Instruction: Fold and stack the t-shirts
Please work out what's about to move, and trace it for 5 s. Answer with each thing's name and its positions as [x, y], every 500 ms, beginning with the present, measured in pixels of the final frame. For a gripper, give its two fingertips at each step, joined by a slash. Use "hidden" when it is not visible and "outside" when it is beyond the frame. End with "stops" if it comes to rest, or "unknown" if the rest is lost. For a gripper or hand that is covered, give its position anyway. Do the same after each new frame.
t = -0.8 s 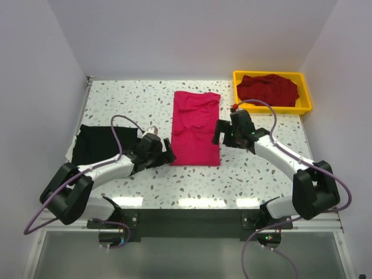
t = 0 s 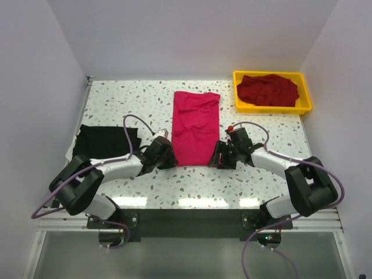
bright pink t-shirt: [196, 128] [196, 131] [197, 154] [197, 148] [196, 140] [196, 137] [195, 137] [195, 137] [195, 136] [194, 136] [186, 137]
robot's left gripper: [172, 164]/[178, 162] [175, 167]/[175, 167] [177, 191]/[177, 191] [177, 169]/[177, 169] [171, 135]/[171, 135] [172, 119]/[172, 119] [162, 118]/[179, 114] [159, 129]/[177, 125] [167, 137]/[183, 135] [175, 134]/[180, 133] [170, 131]/[170, 131]
robot's right gripper: [209, 164]/[219, 167] [216, 170]/[216, 170] [223, 186]/[223, 186] [223, 162]/[223, 162] [221, 131]/[221, 131] [216, 118]/[216, 118] [211, 116]/[218, 118] [212, 121]/[226, 124] [217, 142]/[231, 144] [220, 146]/[235, 148] [223, 150]/[238, 151]

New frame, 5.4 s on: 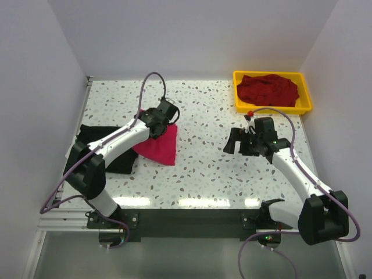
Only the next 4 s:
bright pink t-shirt: [156, 140] [134, 141] [129, 136] [123, 136] [108, 142] [107, 145] [106, 143] stops
robot's left gripper: [147, 128]/[147, 128] [123, 128]/[123, 128] [120, 118]/[120, 118] [112, 122]/[112, 122] [90, 131]/[90, 131] [78, 127]/[90, 134] [77, 106]/[100, 104] [145, 117]/[167, 117] [160, 136]/[180, 137]

